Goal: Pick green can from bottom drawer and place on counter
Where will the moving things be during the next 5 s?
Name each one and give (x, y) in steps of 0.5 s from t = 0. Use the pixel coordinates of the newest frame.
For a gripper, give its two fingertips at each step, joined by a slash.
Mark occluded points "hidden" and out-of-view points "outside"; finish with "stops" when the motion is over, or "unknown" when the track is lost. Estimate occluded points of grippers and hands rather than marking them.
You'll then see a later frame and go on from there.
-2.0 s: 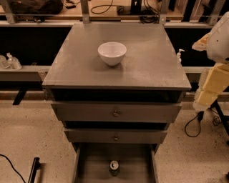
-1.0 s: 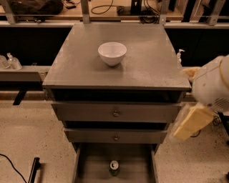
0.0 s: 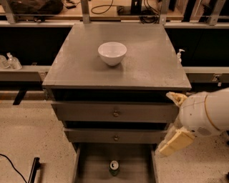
robot gripper with yellow fingers: (167, 94)/(158, 154) (162, 113)/(149, 167) (157, 132)/(141, 180) (154, 136)/(138, 181) (152, 141)/(135, 182) (151, 145)/(133, 182) (152, 148)/(135, 182) (145, 147)/(130, 181) (137, 150)/(126, 182) (132, 152)/(122, 182) (127, 150)/(117, 180)

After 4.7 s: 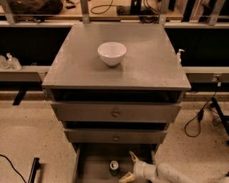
green can: (114, 168) (114, 168) (114, 168) (114, 167) (113, 165) (114, 164) (120, 161) (119, 164) (117, 164) (119, 158) (130, 141)
robot gripper with yellow fingers: (130, 152)/(120, 182) (126, 150)/(116, 179) (121, 151)/(112, 175) (115, 154)/(109, 170) (111, 155)/(108, 168) (112, 154)/(109, 167) (118, 150)/(116, 166) (115, 153)/(114, 170) (112, 153)/(112, 171) (114, 147)/(115, 166) (124, 129)/(125, 149)

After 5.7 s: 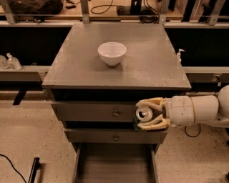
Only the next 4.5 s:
green can: (143, 119) (140, 111) (133, 89) (133, 72) (140, 61) (150, 58) (159, 56) (161, 57) (162, 59) (163, 62)
robot gripper with yellow fingers: (137, 105)/(138, 125) (134, 97)/(135, 118) (127, 74)/(127, 95) (128, 54)/(126, 76) (136, 42)/(131, 62) (149, 38)/(141, 56) (160, 37)/(150, 51) (163, 39)/(153, 51) (170, 41)/(153, 57) (175, 42)/(152, 63)

